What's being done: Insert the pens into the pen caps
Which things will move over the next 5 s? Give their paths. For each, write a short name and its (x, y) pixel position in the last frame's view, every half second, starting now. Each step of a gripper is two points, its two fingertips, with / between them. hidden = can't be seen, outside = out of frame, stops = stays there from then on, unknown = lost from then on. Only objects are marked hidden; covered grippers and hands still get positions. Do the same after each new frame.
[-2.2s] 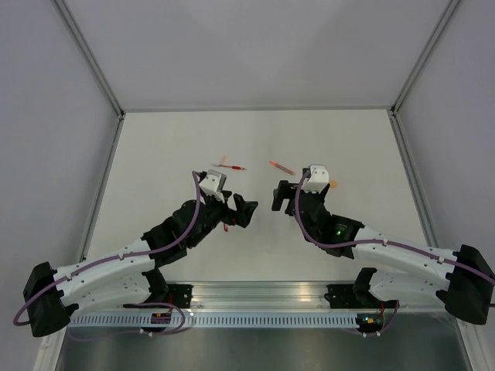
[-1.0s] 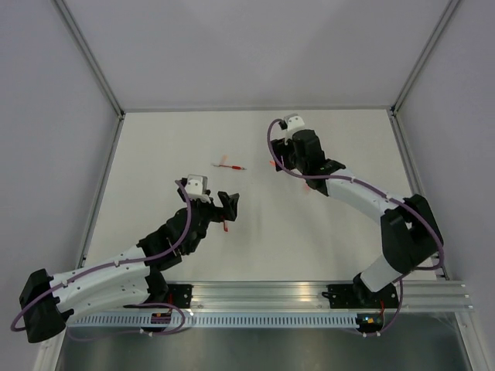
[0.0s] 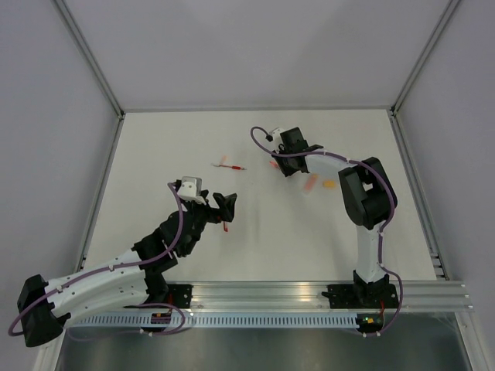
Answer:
slim orange highlighter pen: (282, 169) (274, 174) (255, 187) (243, 196) (235, 206) (234, 210) (233, 214) (263, 195) (299, 176) (302, 175) (304, 175)
robot's left gripper: (209, 190)/(234, 193) (218, 193)/(240, 197) (230, 198)/(246, 200) (232, 198)/(247, 200) (232, 194)/(240, 195) (236, 195)/(236, 195) (237, 196)/(237, 196) (223, 178)/(241, 179) (217, 141)/(235, 141) (212, 150)/(226, 151) (213, 144)/(226, 141)
robot's right gripper: (284, 172)/(287, 169) (282, 179)/(282, 179) (254, 195)/(254, 195) (245, 203)/(245, 203) (238, 210)/(238, 210) (232, 217)/(236, 212) (228, 222)/(229, 221) (270, 184)/(270, 184) (302, 174)/(302, 174) (300, 176)/(300, 176) (298, 177)/(298, 177)

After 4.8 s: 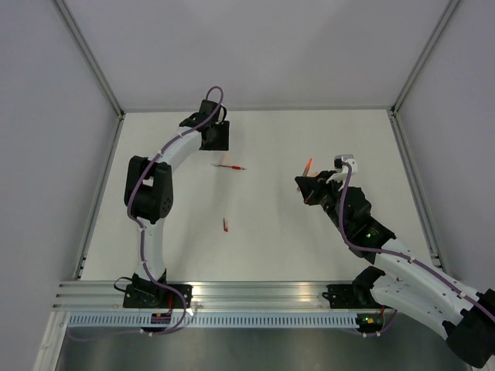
slim orange highlighter pen: (305, 175) (304, 175) (304, 175) (304, 175) (304, 175) (304, 175) (304, 175) (309, 173) (316, 171) stops
robot's left gripper: (212, 149)/(226, 149) (216, 145)/(229, 142) (216, 153)/(226, 153) (217, 154)/(226, 155) (218, 158)/(225, 159) (217, 160)/(222, 160) (222, 158)/(222, 158) (232, 193)/(232, 193) (223, 199)/(223, 199) (219, 196)/(222, 202) (215, 176)/(222, 186)
robot's right gripper: (299, 177)/(299, 177) (298, 178)/(298, 178) (298, 178)/(298, 178) (298, 178)/(298, 178) (298, 178)/(298, 178) (298, 178)/(298, 178) (298, 178)/(298, 178) (302, 175)/(302, 175) (309, 173)/(309, 173) stops

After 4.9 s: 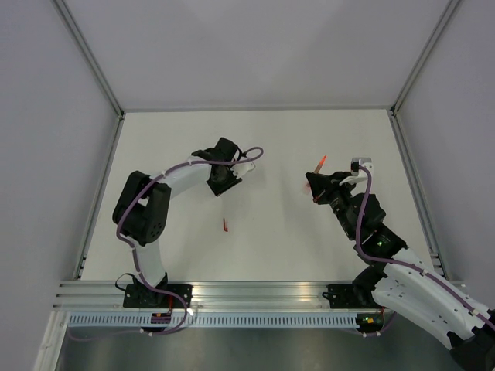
slim orange highlighter pen: (316, 171) (316, 171) (316, 171) (316, 171) (316, 171) (316, 171) (316, 171) (314, 172) (284, 184) (255, 201) (247, 206)
translucent pale orange pen cap: hidden (213, 184) (210, 176) (210, 175) (210, 174) (211, 174) (211, 176) (211, 179) (215, 158) (235, 166) (244, 177)
robot's left gripper: (215, 185)/(220, 193) (207, 145)/(230, 154) (207, 163)/(216, 144) (211, 181)/(212, 166) (205, 181)/(205, 168) (205, 184)/(205, 173) (206, 183)/(206, 176) (208, 180)/(208, 180) (211, 164)/(211, 164) (237, 160)/(237, 160) (243, 171)/(243, 171)
robot's right gripper: (310, 173)/(310, 173) (310, 173)/(310, 173) (310, 173)/(310, 173) (310, 173)/(310, 173) (310, 174)/(310, 174) (310, 174)/(310, 174) (310, 174)/(310, 174) (310, 174)/(310, 174) (273, 190)/(273, 190) (251, 205)/(251, 205) (243, 213)/(243, 213)

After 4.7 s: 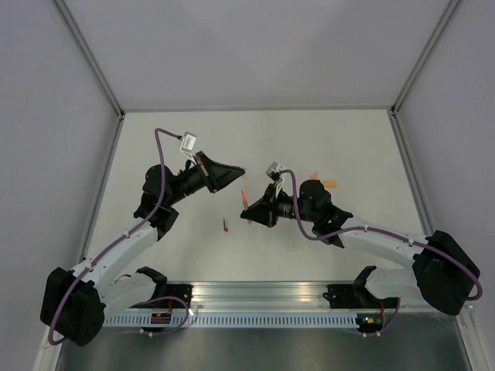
translucent pale orange pen cap: (244, 176) (244, 178) (245, 180) (248, 183) (248, 183) (245, 181) (248, 183) (251, 187) (252, 191) (252, 193) (248, 188)
robot's left gripper: (243, 169)/(243, 169) (243, 171)/(243, 171) (243, 172)/(243, 172) (248, 178)/(248, 178) (243, 174)/(243, 174) (243, 173)/(243, 173) (245, 174)/(245, 174) (251, 179)/(251, 179) (252, 185)/(252, 185) (251, 189)/(252, 190) (247, 185)/(251, 190)

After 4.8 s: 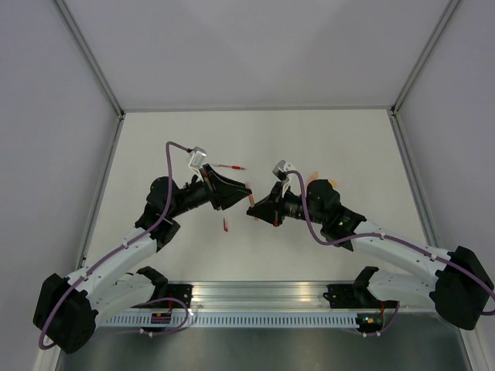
slim orange highlighter pen: (253, 204) (252, 204) (252, 203) (249, 196) (247, 186) (246, 179) (249, 180) (266, 191) (274, 199) (271, 200) (276, 201)
translucent pale orange pen cap: (248, 188) (247, 188) (246, 187) (244, 179) (241, 168) (241, 162) (244, 163) (264, 177) (273, 187) (269, 189) hidden
robot's left gripper: (247, 186)/(251, 190) (248, 185)/(252, 189) (251, 189)/(251, 189) (251, 183)/(251, 183) (247, 171)/(247, 171) (246, 169)/(246, 169) (248, 180)/(251, 185) (232, 189)/(245, 196) (198, 184)/(217, 183) (197, 186)/(217, 185) (205, 190)/(226, 189)
robot's right gripper: (249, 210)/(249, 210) (248, 210)/(248, 210) (247, 210)/(247, 210) (249, 203)/(249, 203) (245, 190)/(245, 190) (243, 185)/(243, 185) (245, 185)/(245, 185) (265, 189)/(265, 189) (273, 206)/(274, 206) (270, 205)/(274, 205) (275, 183)/(286, 184)

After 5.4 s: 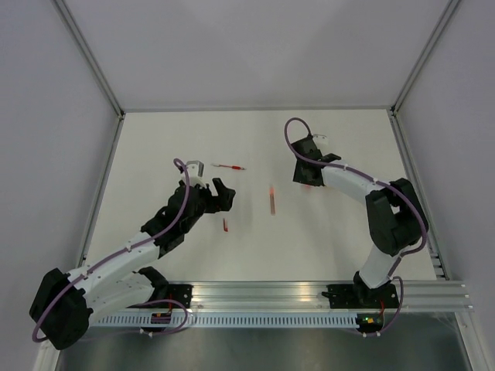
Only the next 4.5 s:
thick pale orange highlighter: (310, 182) (310, 182) (309, 183) (298, 184) (275, 184) (258, 185) (254, 187) (251, 187) (248, 191) (251, 199)
robot's left gripper: (212, 191)/(233, 190) (214, 188)/(234, 189) (214, 188)/(233, 189) (233, 195)/(247, 200) (244, 200)/(256, 207) (245, 196)/(255, 204) (244, 195)/(253, 201) (245, 197)/(253, 202) (248, 201)/(249, 201) (250, 211)/(250, 212)
robot's right gripper: (300, 179)/(311, 181) (303, 180)/(315, 183) (306, 181)/(309, 182) (303, 182)/(306, 183) (269, 184)/(272, 185) (256, 189)/(259, 189) (252, 190)/(255, 191) (249, 193)/(251, 193) (243, 193)/(250, 195) (249, 198)/(254, 194)

